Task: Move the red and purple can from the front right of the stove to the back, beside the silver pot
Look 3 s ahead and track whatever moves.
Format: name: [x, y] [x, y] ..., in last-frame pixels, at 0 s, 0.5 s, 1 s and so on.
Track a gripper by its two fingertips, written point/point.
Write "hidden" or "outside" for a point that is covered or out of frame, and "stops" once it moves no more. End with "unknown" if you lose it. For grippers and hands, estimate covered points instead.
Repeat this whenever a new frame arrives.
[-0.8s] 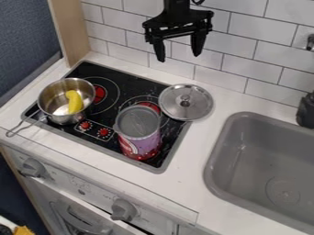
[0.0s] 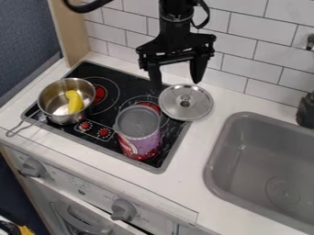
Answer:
red and purple can: [139, 132] [139, 132] [139, 132] [135, 129] [127, 118] [118, 99] [115, 88]
black robot gripper: [158, 90]/[197, 83] [158, 136]/[198, 127] [154, 161]/[193, 150] [139, 154]/[176, 143] [123, 141]/[158, 129] [116, 120]/[145, 109] [118, 106]/[145, 95]

